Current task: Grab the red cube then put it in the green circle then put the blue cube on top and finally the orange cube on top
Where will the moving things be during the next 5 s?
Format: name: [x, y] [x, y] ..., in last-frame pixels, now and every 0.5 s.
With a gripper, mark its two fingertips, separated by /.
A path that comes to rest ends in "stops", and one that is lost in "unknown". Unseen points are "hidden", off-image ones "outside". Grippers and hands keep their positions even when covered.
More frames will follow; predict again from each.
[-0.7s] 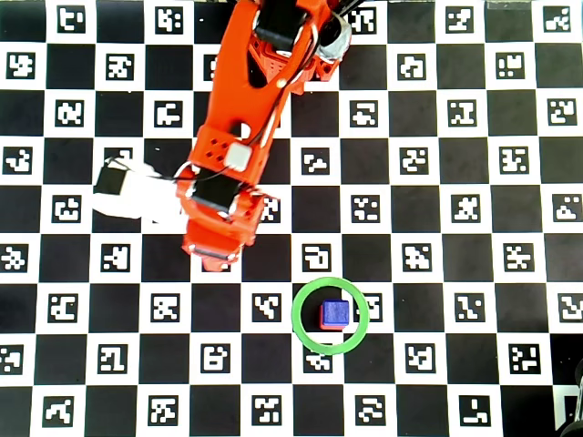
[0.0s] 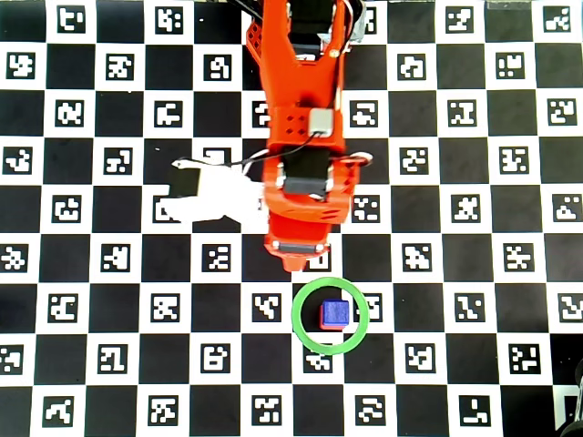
red robot gripper: [293, 259]/[296, 231] [327, 288]/[328, 259] [347, 310]/[346, 281] [351, 323]/[349, 295] [343, 325]/[342, 297] [340, 325]/[339, 297] [337, 326]/[336, 297] [335, 326]/[335, 298] [335, 336]/[335, 298] [335, 353]/[335, 298] [334, 370]/[335, 298]

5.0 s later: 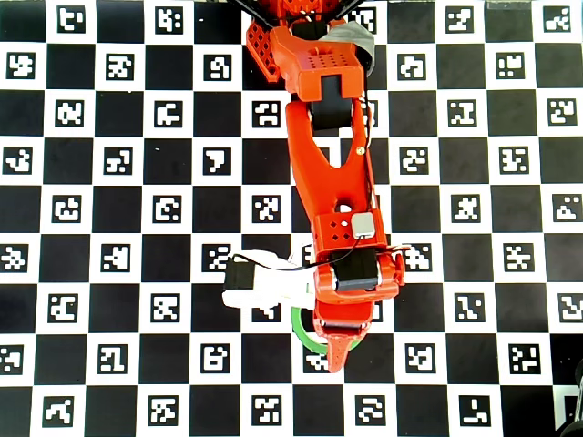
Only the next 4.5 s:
red robot gripper: [334, 370]/[335, 298] [339, 350]/[338, 280] [330, 309]/[327, 253] [307, 238]/[305, 209] [299, 192]/[298, 176] [294, 175]/[296, 165] [289, 157]/[293, 153] [289, 152]/[295, 152] stops

